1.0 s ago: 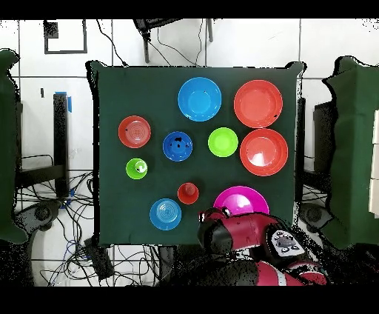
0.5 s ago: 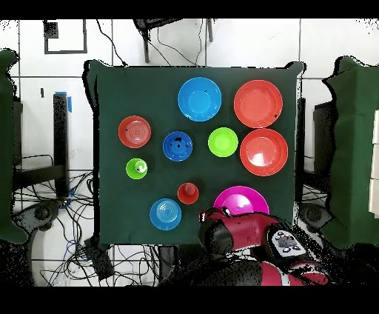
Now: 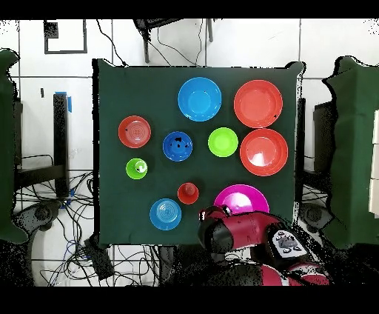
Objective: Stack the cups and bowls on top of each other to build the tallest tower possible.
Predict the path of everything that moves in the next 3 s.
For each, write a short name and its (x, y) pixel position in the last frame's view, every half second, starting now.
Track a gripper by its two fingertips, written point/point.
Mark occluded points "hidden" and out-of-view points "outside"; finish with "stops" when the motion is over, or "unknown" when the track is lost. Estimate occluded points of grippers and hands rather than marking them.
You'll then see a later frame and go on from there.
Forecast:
magenta bowl: (242, 210) (239, 197) (235, 188) (232, 184) (230, 178) (226, 175) (225, 175)
gripper: (214, 207)/(217, 206) (213, 198)/(214, 198) (210, 191)/(210, 191) (207, 188)/(207, 188) (208, 180)/(208, 180) (205, 175)/(205, 175) (196, 173)/(196, 173)

